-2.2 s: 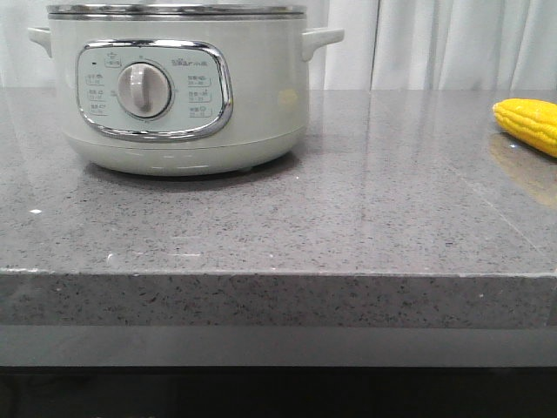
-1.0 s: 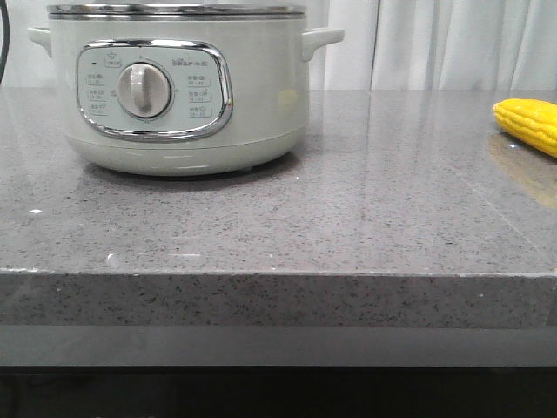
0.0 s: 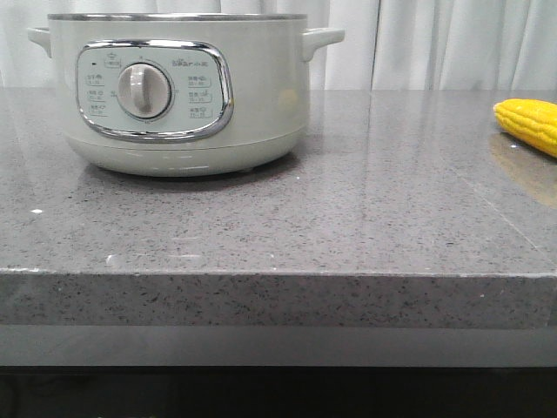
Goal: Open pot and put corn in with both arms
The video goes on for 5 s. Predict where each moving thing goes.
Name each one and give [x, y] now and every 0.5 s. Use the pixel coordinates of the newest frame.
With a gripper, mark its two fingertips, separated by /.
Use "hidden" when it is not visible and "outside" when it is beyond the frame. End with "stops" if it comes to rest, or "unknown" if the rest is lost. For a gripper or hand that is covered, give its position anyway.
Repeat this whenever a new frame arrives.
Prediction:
yellow corn cob: [536, 127] [536, 127] [536, 127] [536, 127] [536, 127] [536, 127] [524, 96] [489, 1] hidden [218, 5] hidden
robot's right gripper: outside outside outside outside [527, 103]/outside [523, 124]/outside [522, 106]/outside outside outside [201, 8]/[238, 16] outside

